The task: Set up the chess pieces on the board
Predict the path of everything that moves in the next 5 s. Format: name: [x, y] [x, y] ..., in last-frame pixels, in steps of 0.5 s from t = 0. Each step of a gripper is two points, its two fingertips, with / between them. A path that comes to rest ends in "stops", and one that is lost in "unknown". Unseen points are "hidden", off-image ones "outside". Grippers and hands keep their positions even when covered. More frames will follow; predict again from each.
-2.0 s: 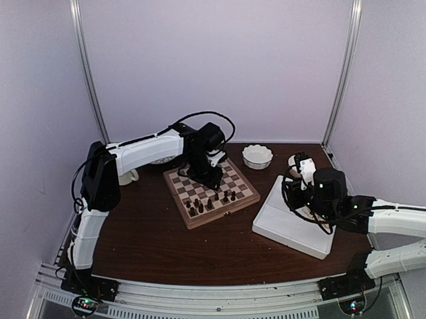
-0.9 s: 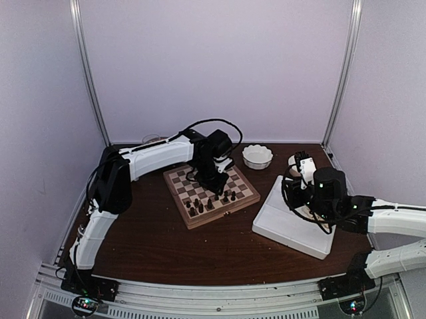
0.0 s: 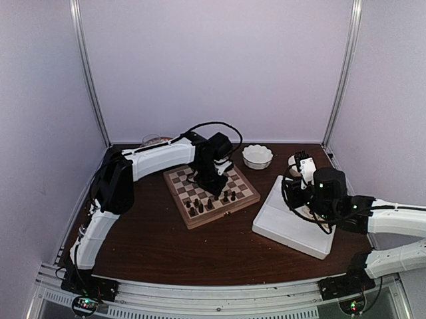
dark pawn: [216, 197] [215, 197] [210, 197] [205, 199] stops
robot's left gripper: [215, 194]/[219, 196] [215, 194]/[217, 195] [209, 195]/[212, 196] [205, 196]/[208, 198] [203, 197]/[206, 199] [204, 197]/[207, 199] [204, 197]/[207, 199] [204, 196]/[210, 200] [205, 185]/[212, 189] [191, 169]/[199, 174] [168, 183]/[182, 191]
robot's right gripper: [283, 182]/[293, 179] [283, 182]/[293, 179] [283, 182]/[293, 179] [283, 183]/[293, 180] [283, 183]/[293, 180] [283, 183]/[293, 180] [283, 183]/[293, 180] [283, 183]/[293, 180] [283, 183]/[293, 180] [284, 183]/[294, 180] [302, 182]/[313, 183]

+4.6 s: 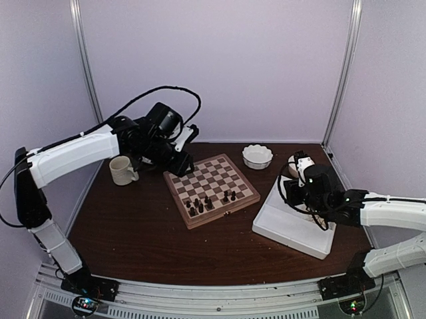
robot's left gripper: [183, 166]/[193, 171] [162, 184]/[182, 195] [149, 184]/[172, 191] [145, 180]/[168, 188] [146, 180]/[169, 188] [147, 181]/[170, 189] [147, 181]/[170, 190] [150, 183]/[173, 192] [152, 181]/[175, 191] [153, 182]/[175, 191] [158, 183]/[179, 194]
robot's right gripper: [285, 183]/[298, 180] [305, 183]/[316, 184] [305, 188]/[315, 191] [304, 193]/[315, 197] [308, 193]/[318, 197] [307, 195]/[317, 199] [307, 194]/[311, 196] [304, 184]/[315, 189] [301, 194]/[312, 199] [307, 194]/[310, 195] [307, 185]/[310, 187]

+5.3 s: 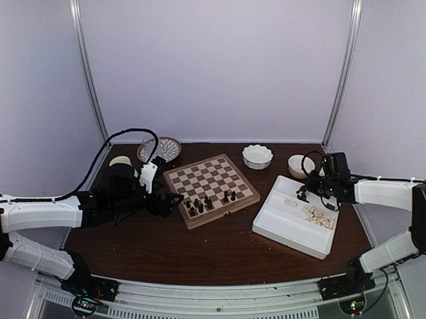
dark chess piece: [301, 195] [294, 195] [292, 195] [292, 195] [292, 195] [292, 195] [291, 194] [290, 193] [288, 191] stops
dark chess piece: [304, 197] [303, 198] [302, 198] [302, 198] [302, 198] [302, 198] [301, 197] [297, 195] [294, 194] [290, 193] [289, 192]
dark chess piece: [300, 191] [298, 195] [297, 195] [297, 195] [297, 195] [297, 195] [294, 194] [285, 189] [282, 189] [280, 187] [279, 186]
robot's left gripper: [164, 185]/[183, 198] [184, 187]/[199, 204] [199, 181]/[214, 199] [204, 181]/[218, 199] [195, 183]/[209, 202] stops
robot's right gripper: [306, 182]/[309, 184] [306, 179]/[309, 181] [303, 179]/[307, 181] [300, 185]/[307, 188] [299, 187]/[307, 190] [298, 188]/[308, 193] [296, 193]/[306, 198] [295, 194]/[298, 196] [292, 191]/[297, 195] [286, 188]/[291, 193] [287, 189]/[288, 190]

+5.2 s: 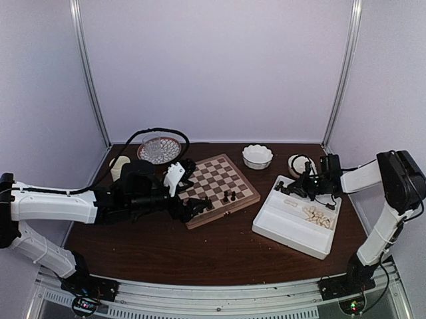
dark chess piece: [285, 191] [285, 191] [285, 191] [284, 191] hidden hidden hidden hidden [247, 177] [227, 182] [216, 194]
dark chess piece: [288, 191] [288, 191] [288, 191] hidden hidden hidden hidden hidden [251, 174] [233, 178] [223, 189]
robot's left gripper: [193, 185]/[208, 204] [193, 184]/[208, 203] [192, 185]/[207, 204] [192, 185]/[207, 204] [192, 186]/[207, 205] [192, 186]/[207, 205] [192, 186]/[207, 205] [196, 185]/[210, 203] [205, 193]/[217, 210] [212, 203]/[222, 225] [211, 200]/[220, 215]
robot's right gripper: [288, 187]/[288, 187] [290, 183]/[300, 189] [282, 188]/[303, 193] [283, 190]/[302, 192] [281, 188]/[289, 189] [287, 189]/[290, 190] [291, 184]/[294, 184] [280, 178]/[283, 178] [244, 181]/[246, 181] [230, 186]/[231, 186] [218, 203]/[219, 202]

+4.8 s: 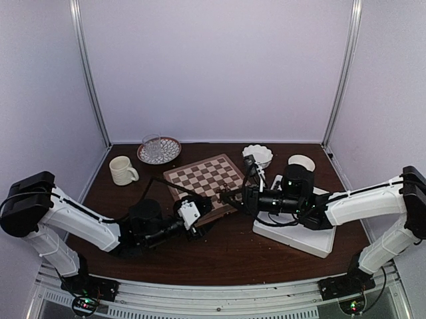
dark chess piece: [218, 191] [214, 196] hidden hidden hidden [200, 174] hidden hidden hidden [194, 193] [192, 194]
dark chess piece: [225, 187] [220, 191] [222, 189] [225, 185] [242, 179] [260, 175] stops
robot's left gripper: [210, 198]/[221, 217] [212, 201]/[219, 214] [213, 205]/[216, 210] [212, 207]/[214, 210] [217, 203]/[219, 206] [199, 181]/[201, 183] [185, 189]/[186, 188] [187, 188]/[189, 187] [183, 192]/[186, 190] [180, 196]/[186, 193] [162, 174]/[177, 175]
robot's right gripper: [221, 197]/[223, 197] [216, 203]/[217, 202] [213, 205]/[215, 204] [220, 198]/[222, 197] [232, 193]/[234, 191] [255, 182]/[258, 182] stops

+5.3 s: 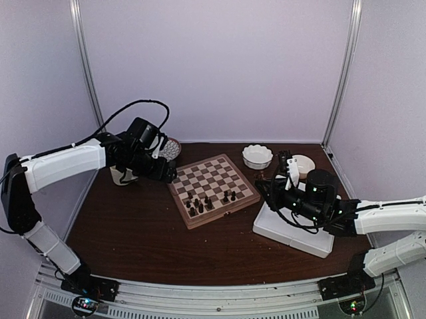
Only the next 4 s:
robot's left gripper: [152, 171]/[176, 176] [167, 179]/[185, 178] [177, 185]/[191, 183] [183, 188]/[195, 184] [183, 194]/[194, 191] [187, 195]/[196, 192] [188, 195]/[195, 193] [189, 194]/[194, 193] [185, 194]/[188, 193]

